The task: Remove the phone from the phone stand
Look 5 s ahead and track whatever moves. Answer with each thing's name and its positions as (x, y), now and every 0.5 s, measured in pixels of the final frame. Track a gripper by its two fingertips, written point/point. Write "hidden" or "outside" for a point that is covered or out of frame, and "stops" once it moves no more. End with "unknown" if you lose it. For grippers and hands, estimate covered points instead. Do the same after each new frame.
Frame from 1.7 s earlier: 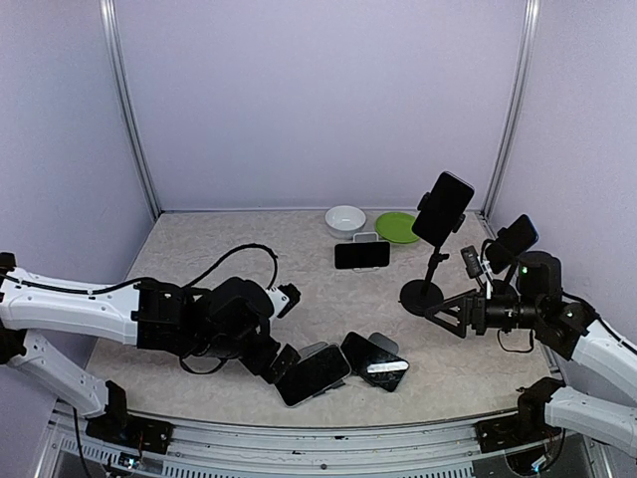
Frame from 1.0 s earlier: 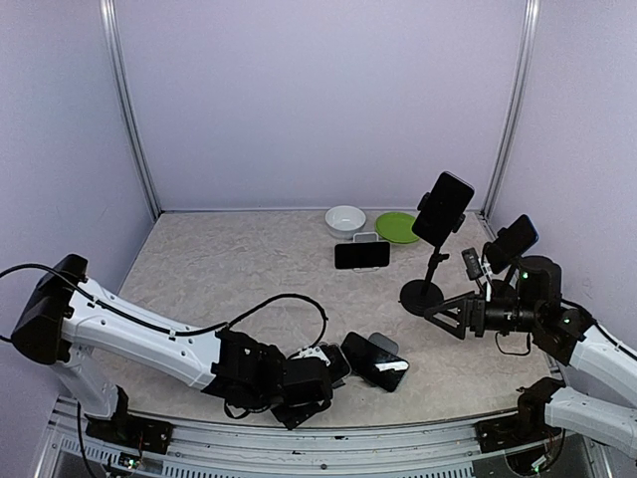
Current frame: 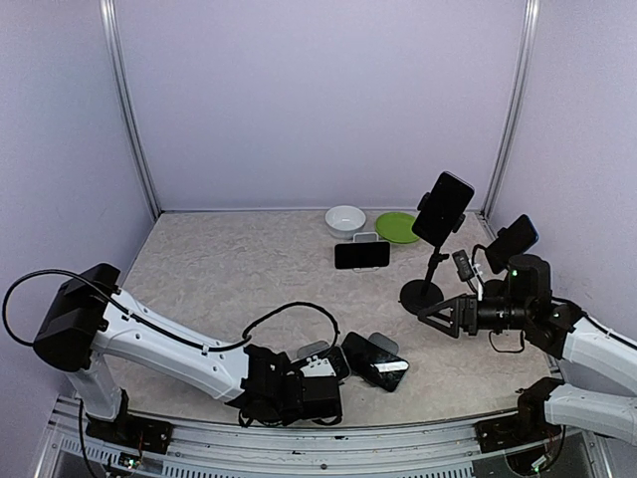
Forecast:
black phone with light rim: (311, 375) (297, 354) (291, 351) (299, 368) (299, 372) (295, 362) (296, 267) (287, 214) (267, 211) (255, 219) (251, 219)
robot's left gripper: (279, 366)/(298, 398) (270, 348)/(287, 382) (262, 326)/(277, 366) (275, 345)/(279, 387) (277, 348)/(279, 390) (266, 332)/(276, 385) (215, 264)/(258, 302) (210, 229)/(244, 223) (242, 229)/(260, 208) (256, 235)/(273, 210) (254, 229)/(270, 210)
robot's right gripper: (419, 316)/(430, 311) (412, 310)/(422, 305) (388, 309)/(392, 301) (342, 348)/(342, 335) (328, 369)/(328, 364) (326, 360)/(326, 358) (321, 274)/(323, 272) (305, 227)/(308, 226) (281, 227)/(284, 225) (269, 235)/(273, 233) (264, 240)/(272, 234)

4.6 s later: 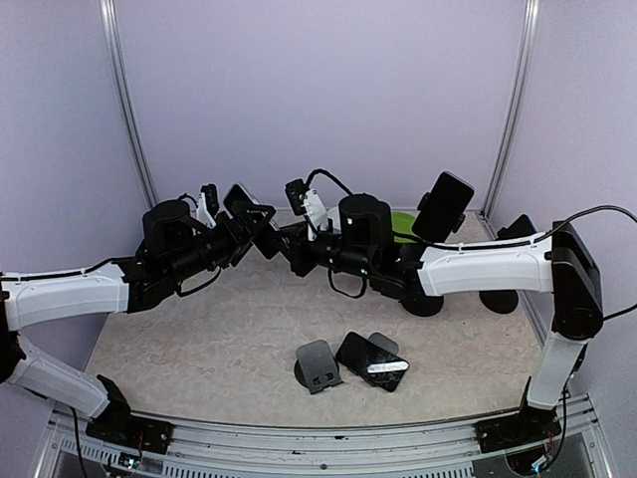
black phone with light rim: (253, 220) (251, 219) (218, 236) (188, 267) (169, 291) (171, 301) stops
robot's left gripper: (256, 234)/(272, 210) (253, 229)/(269, 209) (210, 241)/(233, 228) (177, 273)/(204, 270) (157, 296)/(184, 294) (160, 305)/(187, 305) (158, 305)/(191, 305) (165, 294)/(199, 296) (175, 284)/(210, 291) (171, 273)/(206, 281) (170, 265)/(206, 274)
robot's right gripper: (269, 237)/(272, 235) (260, 242)/(273, 232) (257, 256)/(279, 234) (262, 260)/(278, 239) (265, 262)/(277, 240) (266, 262)/(278, 242) (275, 270)/(287, 250) (303, 308)/(309, 286) (315, 333)/(317, 320) (314, 347)/(315, 337) (312, 356)/(312, 351)

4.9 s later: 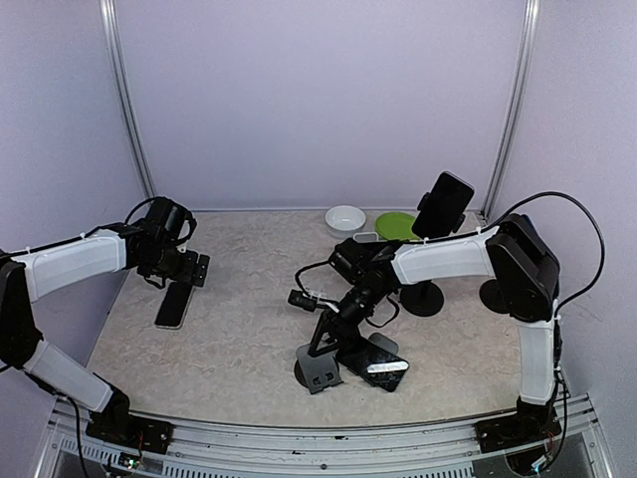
small grey phone stand: (317, 367) (315, 371) (297, 359) (276, 315) (271, 293) (269, 287) (268, 285) (245, 274) (201, 245) (186, 244) (190, 250)
robot's left gripper: (170, 266)/(205, 274) (169, 262)/(206, 271) (165, 251)/(203, 258) (187, 257)/(224, 263) (235, 287)/(269, 298) (252, 285)/(284, 295) (256, 283)/(280, 291) (231, 272)/(255, 278) (189, 246)/(212, 247) (176, 245)/(197, 245) (182, 250)/(202, 252)
robot's right gripper: (312, 356)/(312, 350) (304, 357)/(304, 357) (292, 349)/(292, 348) (268, 297)/(269, 297) (267, 275)/(268, 275) (266, 269)/(267, 269) (266, 268)/(266, 268) (266, 269)/(282, 272) (282, 275)/(296, 273) (290, 280)/(302, 273) (291, 284)/(302, 277)

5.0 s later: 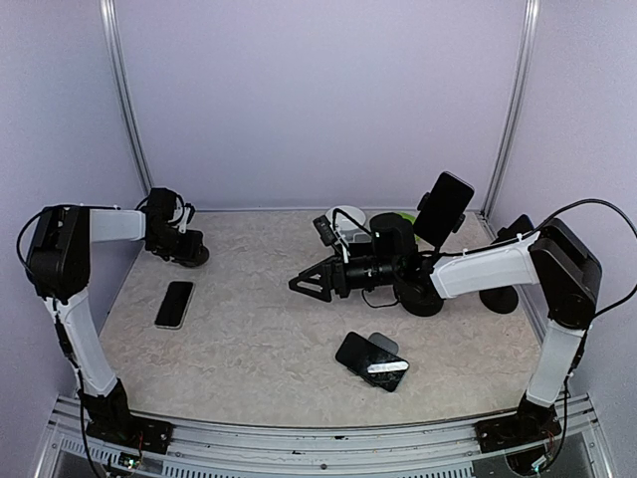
black phone: (372, 361) (372, 361) (372, 361) (372, 361) (372, 361) (372, 361) (371, 361) (366, 361) (349, 358) (357, 331) (342, 305)
small grey phone stand: (374, 358) (374, 358) (374, 358) (374, 358) (374, 358) (374, 358) (374, 359) (372, 360) (355, 360) stops
robot's left gripper: (182, 250)/(202, 252) (180, 257)/(200, 258) (174, 255)/(203, 255) (177, 210)/(207, 207) (200, 197)/(232, 197) (213, 191)/(247, 196) (213, 194)/(248, 199) (213, 197)/(247, 201) (208, 199)/(243, 200) (197, 206)/(230, 198) (213, 233)/(243, 223)
robot's right gripper: (291, 285)/(302, 277) (293, 291)/(302, 284) (295, 299)/(306, 290) (332, 310)/(345, 300) (387, 330)/(403, 328) (398, 357)/(407, 357) (395, 367)/(400, 368) (391, 372)/(392, 373) (372, 369)/(373, 369) (379, 348)/(380, 348) (362, 327)/(363, 327)

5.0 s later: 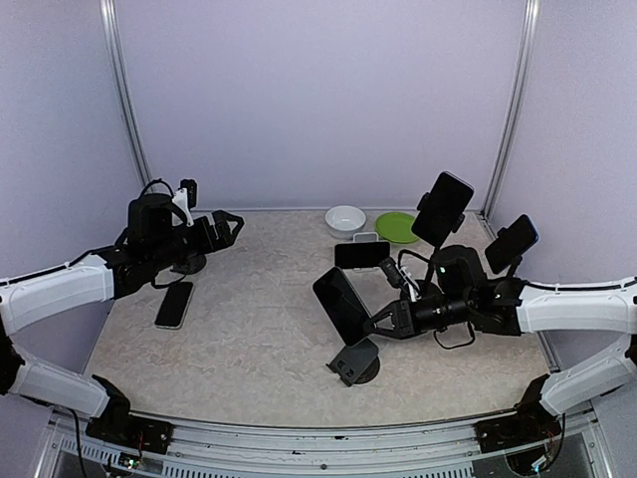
black phone: (343, 306) (304, 283) (287, 258) (280, 262) (280, 261) (276, 262) (248, 282) (229, 299) (221, 307) stops
robot's left gripper: (212, 231)/(241, 220) (218, 246)/(245, 235) (257, 275)/(284, 265) (278, 273)/(303, 263) (278, 271)/(299, 261) (273, 272)/(297, 265) (239, 291)/(266, 288) (217, 305)/(244, 304) (206, 310)/(234, 312) (206, 307)/(233, 310) (202, 305)/(235, 308)
robot's right gripper: (365, 327)/(366, 327) (322, 307)/(324, 307) (301, 284)/(304, 283) (294, 289)/(297, 288) (293, 289)/(297, 287) (275, 296)/(307, 282) (287, 297)/(318, 284) (286, 300)/(317, 287) (288, 299)/(318, 287) (291, 299)/(320, 288) (296, 302)/(325, 291)

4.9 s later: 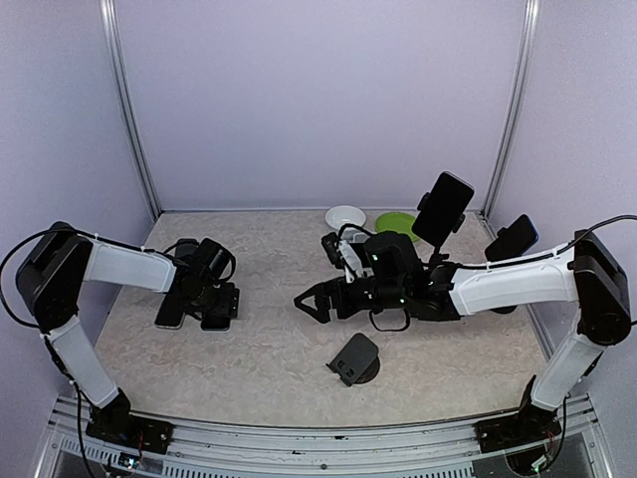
small grey phone stand: (355, 360) (355, 360) (355, 360) (355, 360) (355, 360) (356, 360) (342, 345) (309, 304) (266, 262) (242, 251) (234, 254)
robot's left gripper: (203, 306)/(234, 308) (201, 292)/(238, 294) (235, 270)/(272, 278) (302, 309)/(336, 332) (339, 335)/(371, 361) (352, 341)/(380, 365) (348, 337)/(368, 354) (305, 285)/(328, 295) (250, 246)/(273, 248) (227, 244)/(250, 244) (225, 248)/(247, 247)
robot's right gripper: (296, 302)/(325, 291) (297, 304)/(325, 293) (311, 293)/(340, 280) (341, 264)/(371, 251) (353, 265)/(382, 251) (354, 267)/(383, 253) (354, 268)/(383, 254) (354, 268)/(383, 254) (348, 275)/(376, 260) (344, 282)/(371, 266) (340, 289)/(366, 273)

